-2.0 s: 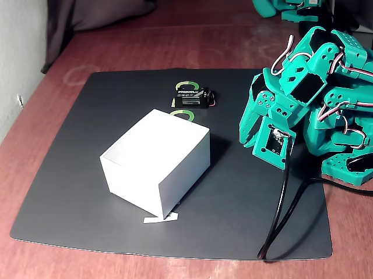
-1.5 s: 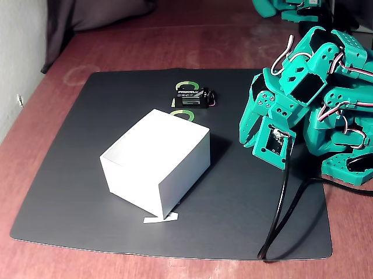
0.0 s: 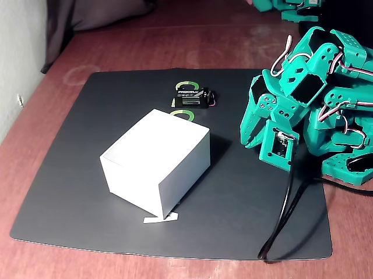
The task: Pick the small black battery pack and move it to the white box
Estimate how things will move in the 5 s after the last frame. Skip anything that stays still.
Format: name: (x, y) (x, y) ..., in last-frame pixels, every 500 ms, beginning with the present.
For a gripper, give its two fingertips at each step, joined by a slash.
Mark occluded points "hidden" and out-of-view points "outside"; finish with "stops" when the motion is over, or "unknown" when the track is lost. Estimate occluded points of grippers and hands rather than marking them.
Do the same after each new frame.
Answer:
gripper: (243, 145)/(243, 145) (222, 76)/(222, 76) (209, 37)/(209, 37) (194, 30)/(194, 31) (193, 44)/(193, 44) (195, 64)/(192, 69) (187, 76)/(182, 87) (187, 87)/(184, 99) (191, 98)/(188, 109) (188, 100)/(186, 112) (191, 102)/(188, 114)

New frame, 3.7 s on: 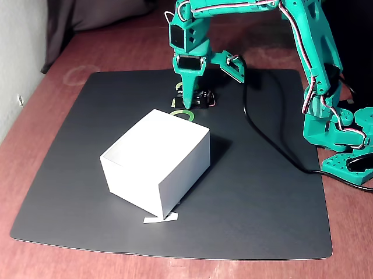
small black battery pack: (193, 98) (193, 98) (193, 98) (193, 98) (191, 100) (190, 101) (194, 100) (202, 97) (172, 64) (152, 28) (171, 34)
gripper: (190, 92)/(187, 103) (187, 99)/(185, 111) (190, 101)/(187, 113) (192, 102)/(188, 113) (193, 104)/(190, 112) (193, 104)/(190, 111) (193, 104)/(190, 111) (197, 96)/(193, 102) (172, 60)/(164, 65) (135, 13)/(125, 8) (171, 33)/(160, 29)

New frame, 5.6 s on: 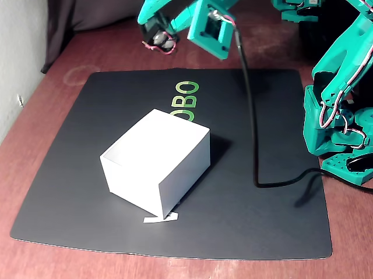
small black battery pack: (157, 32) (147, 90) (142, 130) (146, 146) (152, 154) (157, 161) (158, 163) (157, 164) (157, 165) (160, 165) (160, 165)
gripper: (157, 31)/(145, 23) (152, 93)/(139, 87) (150, 133)/(137, 127) (156, 149)/(144, 143) (160, 155)/(150, 149) (170, 168)/(160, 162) (164, 169)/(153, 163) (166, 169)/(156, 163) (166, 169)/(155, 163) (156, 163)/(144, 156) (135, 120)/(120, 111)

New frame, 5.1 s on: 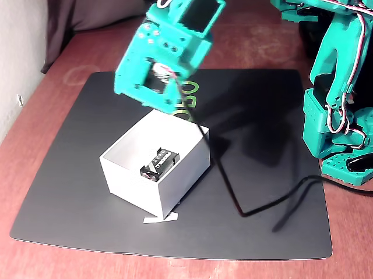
gripper: (137, 105)/(122, 96) (201, 90)/(187, 82) (224, 105)/(213, 96) (231, 115)/(226, 110) (241, 127)/(236, 123) (239, 138)/(236, 136) (241, 144)/(241, 143) stops

